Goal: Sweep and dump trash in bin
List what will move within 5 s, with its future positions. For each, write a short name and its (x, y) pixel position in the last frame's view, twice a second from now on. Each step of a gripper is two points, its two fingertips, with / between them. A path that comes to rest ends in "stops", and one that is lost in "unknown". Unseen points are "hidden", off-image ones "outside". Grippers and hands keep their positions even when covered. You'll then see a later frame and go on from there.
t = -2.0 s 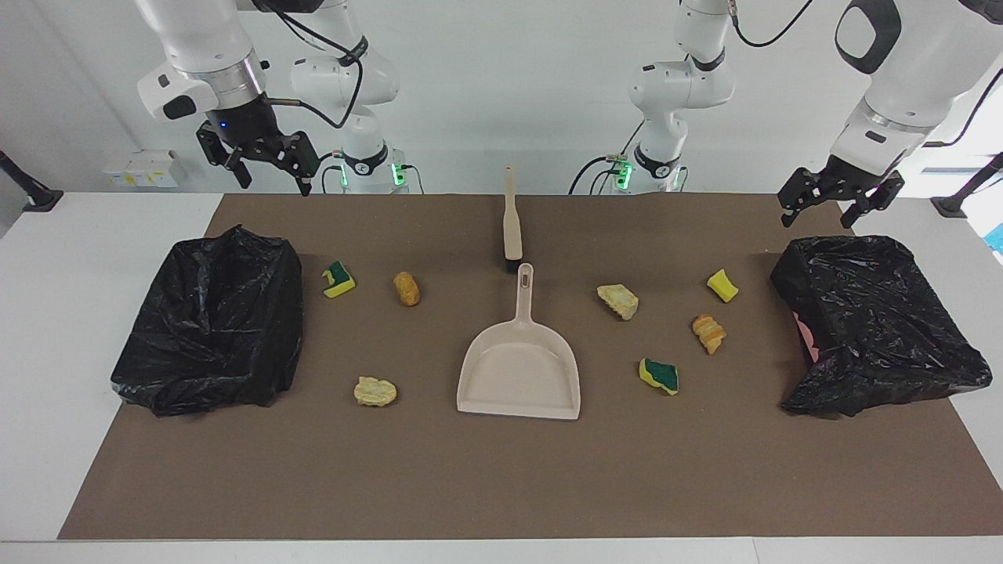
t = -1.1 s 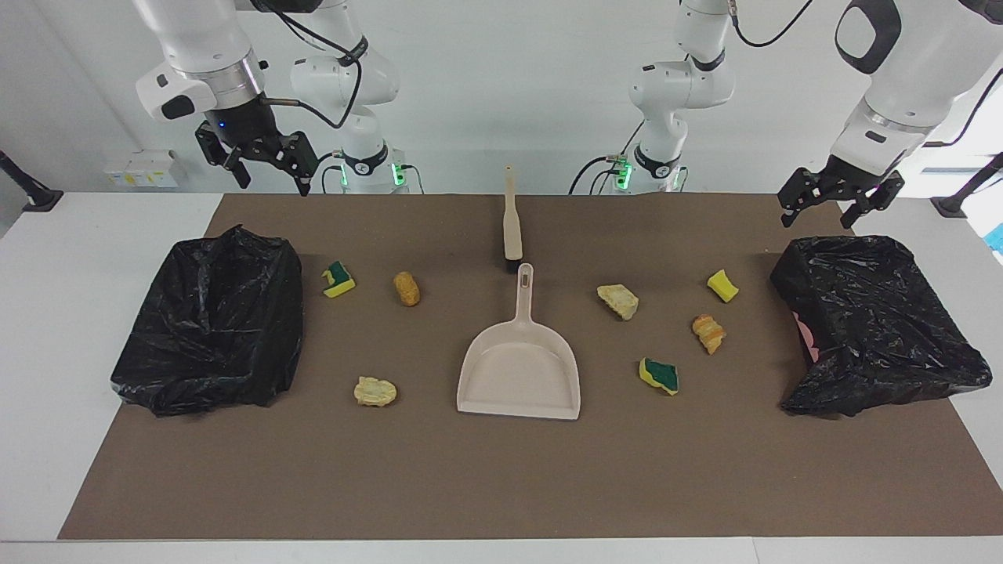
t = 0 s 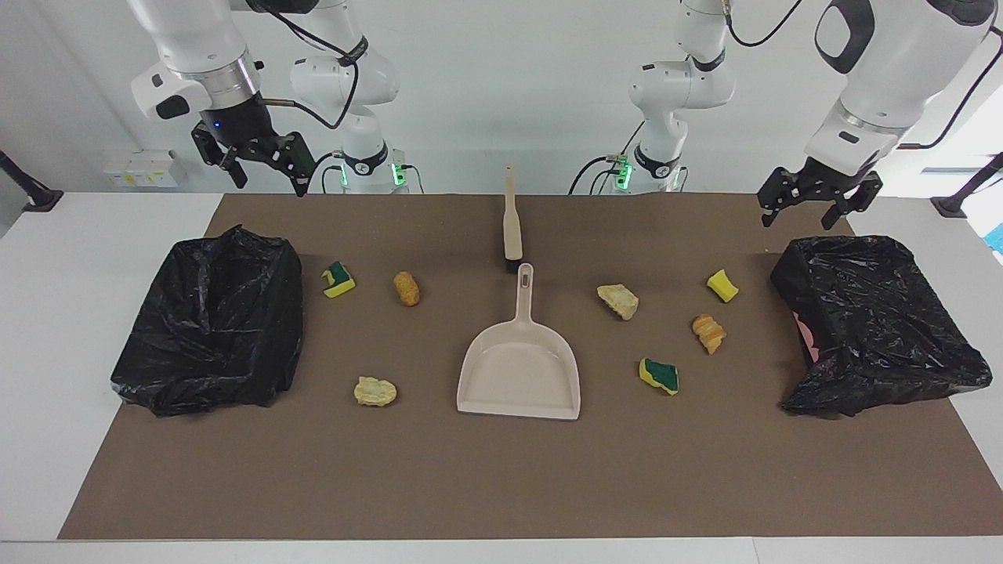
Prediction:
beige dustpan: (519, 354) (519, 354) (519, 354) (519, 354) (519, 354) (519, 354) (519, 354) (519, 354) (519, 354) (526, 360) (512, 380)
beige hand brush with black bristles: (511, 222) (511, 222) (511, 222) (511, 222) (511, 222) hidden hidden hidden hidden hidden (566, 249)
robot's left gripper: (770, 222)/(825, 224) (673, 214)/(727, 216) (581, 190)/(630, 195) (531, 180)/(575, 186) (501, 198)/(538, 204) (495, 194)/(530, 200) (494, 197)/(529, 202) (505, 202)/(515, 203) (507, 202)/(517, 203) (515, 196)/(525, 197) (542, 212)/(553, 212)
robot's right gripper: (245, 185)/(300, 193) (241, 182)/(296, 190) (265, 188)/(320, 194) (339, 230)/(392, 235) (427, 267)/(477, 272) (476, 280)/(523, 283) (501, 289)/(545, 290) (502, 290)/(544, 290) (515, 295)/(532, 295) (519, 294)/(534, 294) (468, 313)/(482, 307)

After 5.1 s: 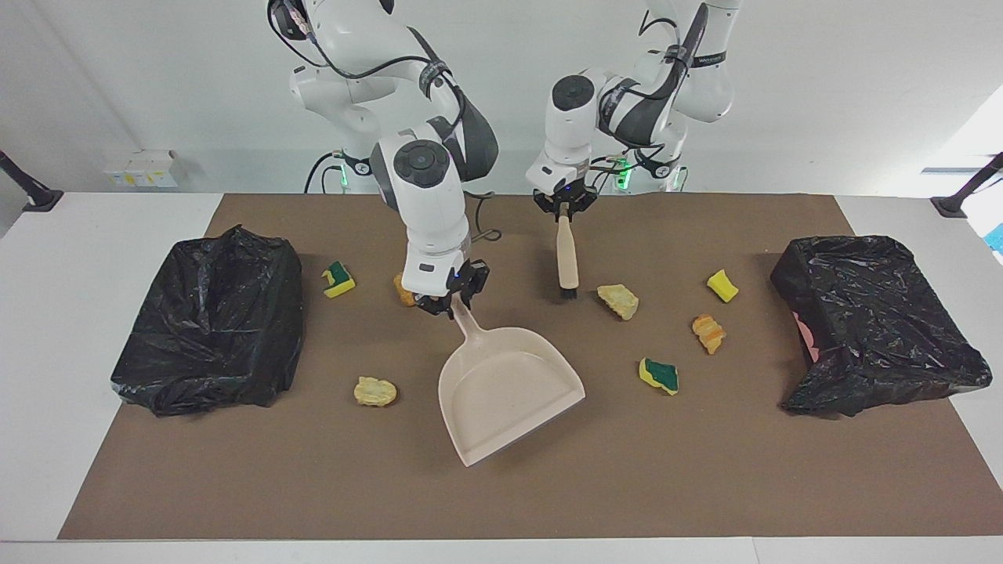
beige dustpan: (508, 385) (506, 355) (490, 328) (497, 315) stops
beige hand brush with black bristles: (566, 249) (641, 271) (717, 269) (733, 259) (695, 276) (635, 288) (579, 283) (541, 286) (587, 304) (661, 323) (676, 340)
pale bread chunk: (617, 301) (617, 301) (617, 301) (617, 301) (616, 301) (591, 295) (539, 281) (516, 277) (522, 279) stops
small yellow sponge piece: (722, 285) (722, 285) (722, 285) (716, 287) (682, 298) (620, 303) (560, 293) (510, 303) (516, 306) stops
golden croissant piece: (708, 332) (708, 332) (708, 332) (708, 333) (701, 336) (630, 344) (581, 345) (565, 345) (587, 359) (603, 359) (596, 355)
green and yellow sponge piece: (658, 374) (658, 374) (658, 374) (658, 374) (658, 375) (651, 377) (650, 378) (650, 378) (650, 378) (650, 378) (638, 372)
robot's left gripper: (554, 219)/(565, 219) (626, 245)/(637, 243) (695, 240)/(705, 235) (712, 236)/(721, 231) (675, 256)/(685, 253) (621, 263)/(632, 263) (566, 254)/(576, 254) (520, 257)/(531, 258) (569, 274)/(580, 274) (651, 295)/(663, 295) (667, 316)/(679, 316)
robot's right gripper: (452, 316)/(466, 309) (436, 308)/(445, 296) (416, 317)/(417, 303) (436, 315)/(434, 302) stops

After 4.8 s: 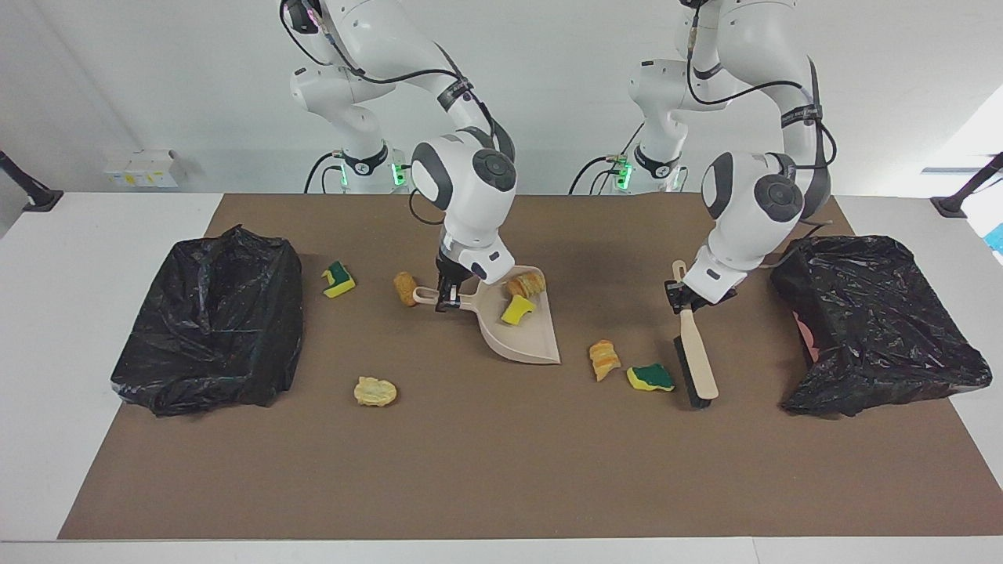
beige dustpan: (503, 313) (502, 316) (501, 316) (501, 319) (493, 327) (408, 319) (285, 301) (215, 279) (174, 276) (162, 282) (166, 279)
beige hand brush with black bristles: (694, 340) (638, 342) (564, 309) (594, 316) (633, 321) (625, 318) (568, 282) (544, 254) stops
pale bread chunk: (525, 284) (527, 287) (527, 287) (527, 290) (522, 297) (447, 285) (329, 270) (258, 247) (219, 246) (216, 256) (234, 258)
small yellow sponge piece: (517, 309) (517, 312) (501, 303) (501, 306) (495, 315) (411, 307) (284, 287) (209, 264) (169, 258) (169, 263) (194, 257)
golden croissant piece: (603, 359) (580, 347) (519, 327) (517, 327) (511, 333) (426, 326) (300, 310) (225, 286) (185, 280) (192, 284) (210, 290)
green and yellow sponge piece: (650, 378) (611, 361) (537, 325) (537, 323) (529, 329) (445, 319) (308, 301) (234, 274) (203, 272) (225, 281) (248, 285)
robot's left gripper: (677, 311)/(688, 311) (630, 307)/(642, 309) (563, 274)/(574, 277) (583, 282)/(594, 283) (621, 295)/(632, 294) (606, 288)/(617, 287) (555, 253)/(566, 252) (527, 227)/(537, 226) (526, 240)/(559, 235) (582, 274)/(621, 269) (675, 290)/(718, 287)
robot's right gripper: (440, 310)/(440, 298) (439, 309)/(440, 297) (439, 309)/(440, 297) (439, 311)/(439, 299) (430, 321)/(431, 308) (330, 314)/(334, 301) (202, 291)/(211, 278) (124, 266)/(133, 253) (68, 254)/(79, 241) (72, 254)/(80, 241) (80, 247)/(86, 233)

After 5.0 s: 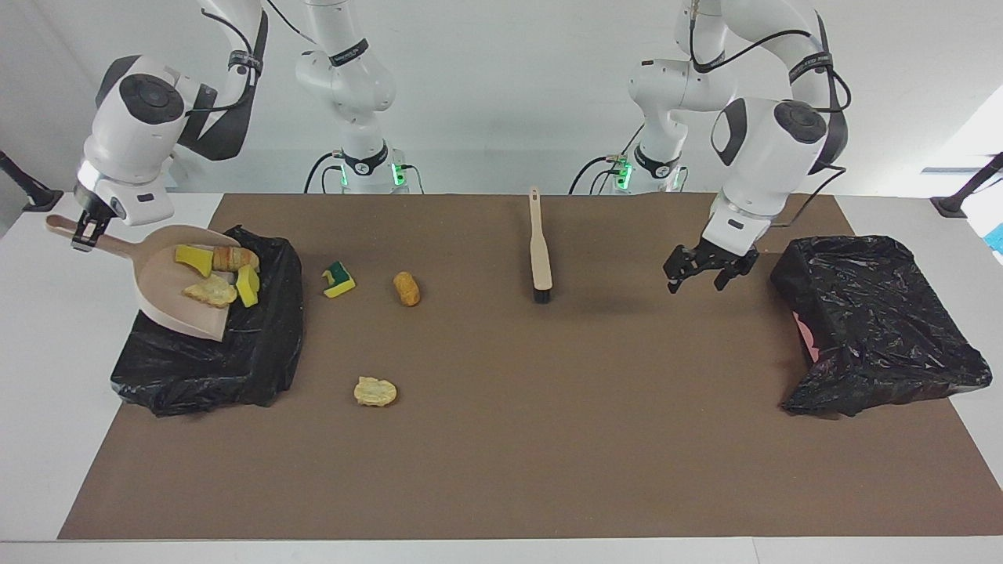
beige dustpan: (166, 279) (149, 267) (134, 243) (148, 246) (199, 270) (300, 306) (406, 352) (483, 382) (530, 393) (550, 392) (549, 390)
small yellow sponge piece: (194, 257) (197, 249) (217, 267) (219, 269) hidden (216, 269) stops
golden croissant piece: (210, 290) (216, 310) (216, 319) stops
robot's left gripper: (673, 290)/(715, 287) (731, 273)/(778, 275) (754, 245)/(806, 247) (753, 243)/(806, 245) (753, 243)/(806, 245) (752, 243)/(805, 245) (751, 243)/(804, 245) (750, 242)/(802, 244) (748, 240)/(799, 242) (744, 240)/(795, 243) (738, 245)/(788, 248)
robot's right gripper: (80, 247)/(87, 234) (63, 227)/(70, 213) (44, 196)/(53, 182) (60, 199)/(68, 184) (110, 219)/(119, 206) (205, 243)/(218, 233) (344, 276)/(360, 269) (456, 302)/(473, 300) (516, 318)/(531, 317) (534, 318)/(549, 318) (532, 319)/(551, 318)

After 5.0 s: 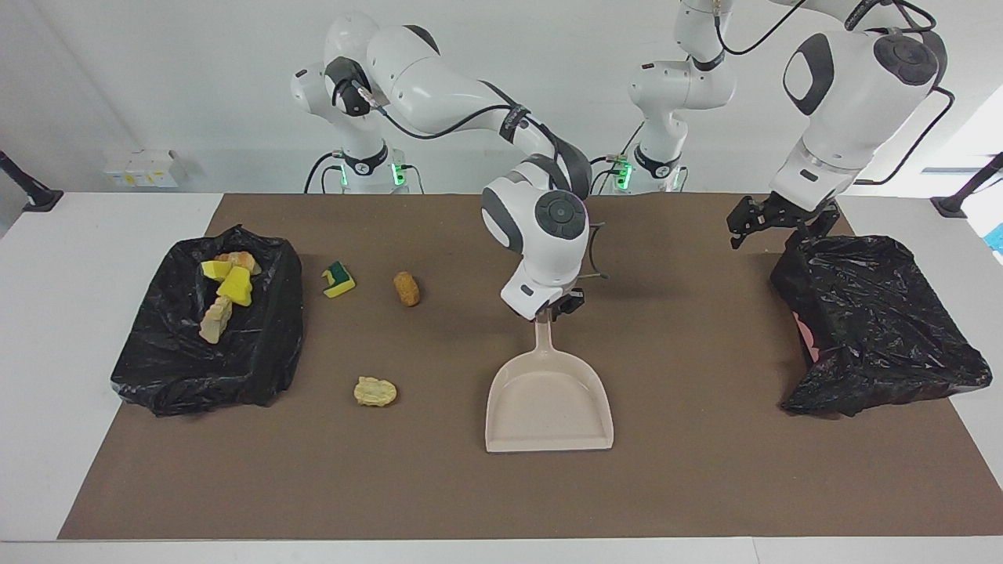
beige dustpan: (549, 390) (549, 390) (549, 390) (549, 390) (549, 390) (549, 390) (549, 390) (555, 392) (604, 403) (642, 415) (635, 415)
beige hand brush with black bristles: hidden hidden (539, 249) (539, 249) (539, 249) hidden hidden (461, 232) (375, 238) (337, 237) (328, 234)
robot's left gripper: (738, 245)/(788, 248) (733, 251)/(785, 254) (700, 280)/(751, 284) (621, 302)/(669, 307) (554, 307)/(600, 310) (523, 313)/(567, 315) (520, 320)/(556, 320) (537, 325)/(551, 324) (587, 335)/(602, 335) (648, 338)/(664, 341) (662, 339)/(677, 345)
robot's right gripper: (533, 319)/(551, 319) (522, 303)/(561, 302) (513, 235)/(552, 234) (513, 210)/(547, 209) (519, 208)/(551, 207) (531, 208)/(542, 208) (526, 202)/(536, 203) (477, 187)/(487, 190) (400, 194)/(410, 199) (360, 192)/(370, 198) (343, 187)/(353, 192)

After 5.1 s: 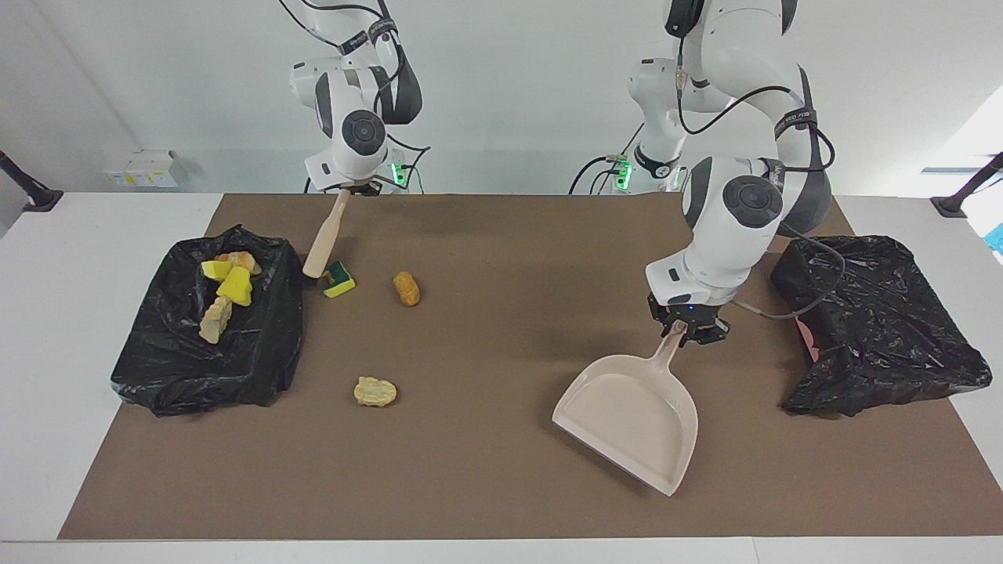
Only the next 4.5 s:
beige dustpan: (630, 414) (618, 372) (582, 331) (552, 315) (544, 315) (570, 329) (567, 334) (567, 334) (563, 335) (548, 332)
beige hand brush with black bristles: (328, 233) (364, 246) (414, 261) (475, 276) (505, 270) (509, 266) (514, 260) (496, 272) (396, 325) (327, 373)
green and yellow sponge piece: (339, 279) (366, 288) (426, 308) (487, 322) (526, 313) (533, 312) (545, 310) (551, 307) (549, 310) (536, 306)
orange-brown nugget: (406, 288) (406, 288) (439, 288) (521, 303) (553, 312) (577, 324) (581, 327) (581, 327) (579, 330) (567, 323)
robot's left gripper: (667, 334)/(682, 343) (682, 315)/(692, 328) (645, 300)/(650, 313) (607, 280)/(610, 292) (598, 289)/(602, 299) (623, 299)/(628, 310) (627, 301)/(632, 312) (626, 300)/(631, 312) (623, 299)/(630, 310) (605, 290)/(613, 300)
robot's right gripper: (343, 187)/(353, 191) (375, 197)/(386, 201) (419, 209)/(430, 211) (471, 232)/(482, 232) (492, 222)/(503, 221) (492, 219)/(503, 217) (494, 211)/(505, 209) (481, 221)/(493, 219) (390, 272)/(403, 271) (312, 314)/(326, 313)

